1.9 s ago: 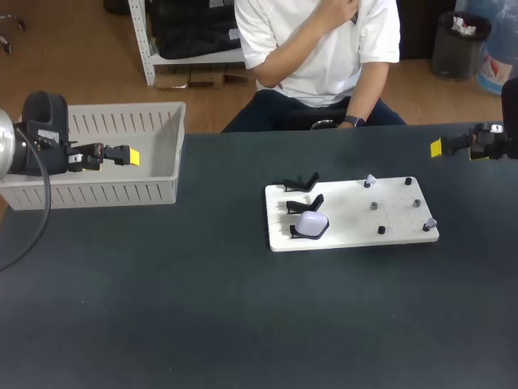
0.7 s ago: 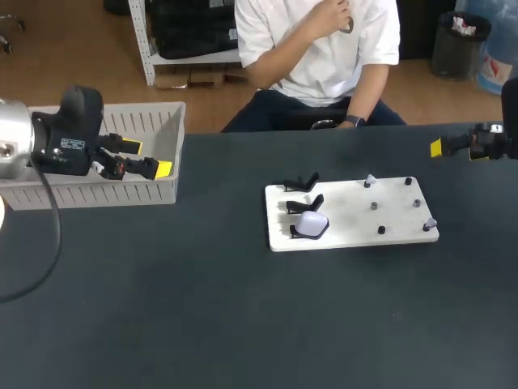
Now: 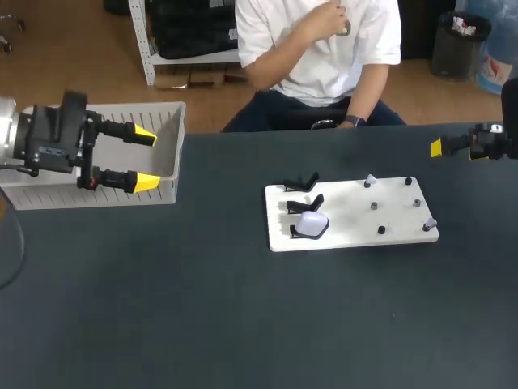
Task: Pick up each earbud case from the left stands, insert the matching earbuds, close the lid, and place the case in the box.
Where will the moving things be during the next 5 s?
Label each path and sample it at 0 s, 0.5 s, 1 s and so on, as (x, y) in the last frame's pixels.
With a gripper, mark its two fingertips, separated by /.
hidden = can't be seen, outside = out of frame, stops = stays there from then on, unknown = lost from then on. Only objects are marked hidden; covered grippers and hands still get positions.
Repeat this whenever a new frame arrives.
robot's left gripper: (155, 141)/(158, 179) (192, 155)/(196, 193) (242, 178)/(245, 215) (258, 184)/(263, 220) (267, 192)/(271, 228) (285, 202)/(291, 238) (301, 210)/(307, 240) (308, 217)/(312, 240) (309, 220)/(312, 237) (311, 223)/(313, 235) (311, 220)/(313, 230)

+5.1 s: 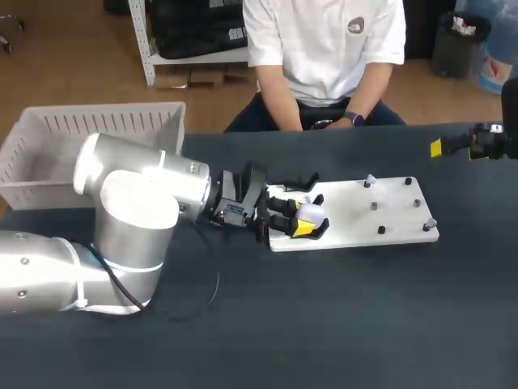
lavender earbud case: (311, 216) (312, 188) (331, 167) (354, 163) (352, 161) (350, 159) (345, 147) (349, 139) stops
robot's left gripper: (311, 217)/(312, 226) (310, 187)/(311, 196) (334, 166)/(335, 176) (354, 164)/(354, 174) (357, 168)/(357, 178) (352, 165)/(353, 175) (345, 151)/(347, 160) (354, 143)/(356, 152) stops
robot's right gripper: (435, 152)/(471, 155) (419, 163)/(454, 160) (392, 176)/(427, 170) (370, 179)/(404, 172) (368, 173)/(400, 166) (378, 165)/(411, 158) (412, 177)/(448, 167) (427, 200)/(468, 188) (435, 218)/(478, 198) (418, 233)/(457, 209) (420, 238)/(452, 216)

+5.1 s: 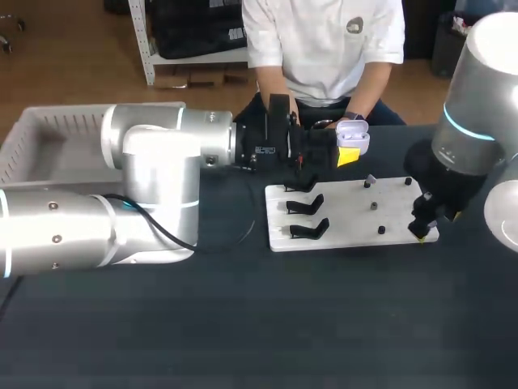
lavender earbud: (431, 224) hidden hidden hidden hidden hidden hidden hidden hidden (430, 172) (426, 172)
robot's right gripper: (421, 238)/(450, 218) (427, 232)/(443, 222) (427, 232)/(443, 222) (427, 233)/(442, 226) (430, 231)/(441, 226) (432, 230)/(439, 227) (436, 213)/(443, 210) (447, 192)/(456, 190) (438, 187)/(448, 186) (425, 178)/(435, 180) (423, 177)/(433, 181)

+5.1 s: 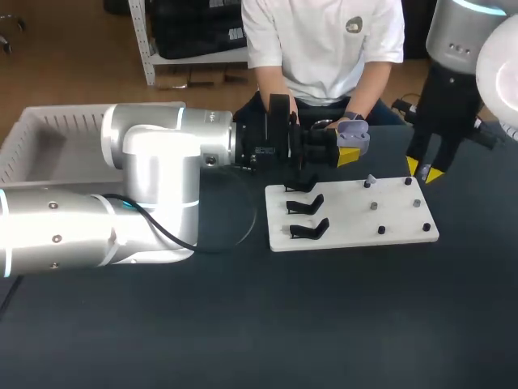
lavender earbud: (425, 172) (396, 148) (365, 123) (360, 124) (355, 125) (354, 126) (354, 126) (354, 127) (355, 128) (357, 131) (358, 133)
robot's right gripper: (421, 176)/(430, 180) (389, 138)/(398, 143) (364, 125)/(374, 129) (353, 129)/(362, 132) (352, 128)/(361, 131) (353, 129)/(362, 132) (353, 130)/(361, 133) (353, 130)/(362, 133) (354, 131)/(363, 134) (357, 134)/(366, 137) (358, 136)/(366, 139)

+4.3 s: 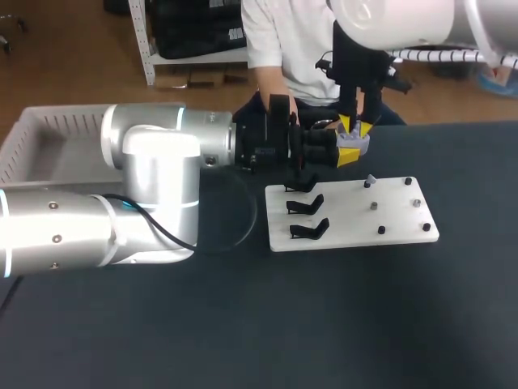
robot's right gripper: (356, 133)/(365, 136) (358, 135)/(366, 138) (358, 138)/(367, 141) (357, 139)/(368, 143) (346, 129)/(386, 141) (362, 160)/(422, 171) (369, 162)/(428, 176) (391, 160)/(449, 167) (410, 159)/(460, 170) (404, 164)/(449, 177) (387, 174)/(428, 188)

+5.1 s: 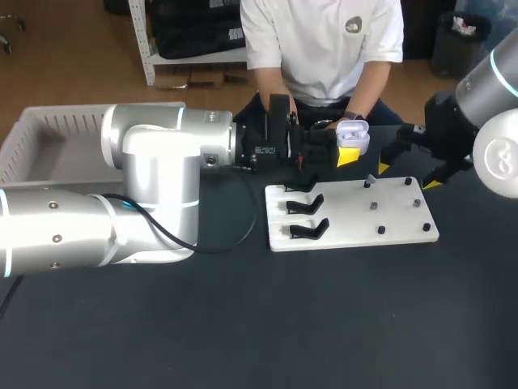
lavender earbud: (371, 180) (371, 180) (371, 180) (371, 180) (371, 180) (371, 180) (371, 180) (371, 180) (371, 180) (375, 175) (392, 170)
robot's right gripper: (383, 172)/(424, 186) (364, 167)/(400, 182) (362, 170)/(390, 183) (362, 174)/(383, 183) (364, 179)/(382, 187) (366, 182)/(381, 189) (366, 183)/(379, 189) (366, 184)/(378, 190) (368, 185)/(375, 188) (369, 181)/(376, 184) (382, 172)/(390, 174)

